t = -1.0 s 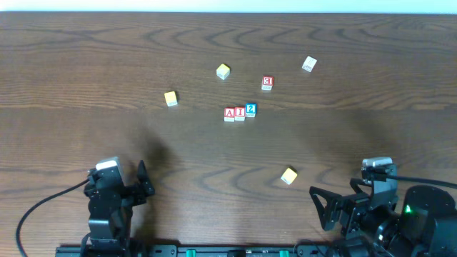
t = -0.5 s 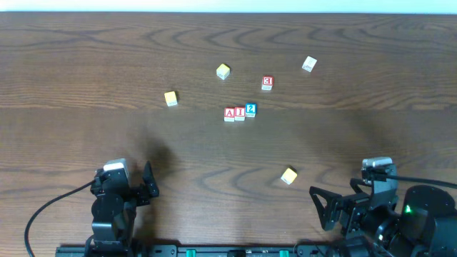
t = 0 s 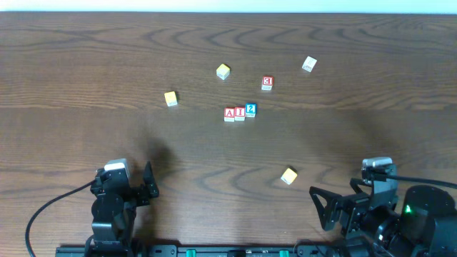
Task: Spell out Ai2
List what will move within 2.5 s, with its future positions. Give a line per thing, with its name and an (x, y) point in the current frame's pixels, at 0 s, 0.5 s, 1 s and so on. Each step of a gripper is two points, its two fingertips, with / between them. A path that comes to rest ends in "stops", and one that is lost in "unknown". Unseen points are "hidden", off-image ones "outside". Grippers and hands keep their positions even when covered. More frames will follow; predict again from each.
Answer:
robot's right gripper: (312, 189)/(349, 182) (326, 173)/(368, 165) (320, 180)/(361, 171) (310, 187)/(345, 178) stops

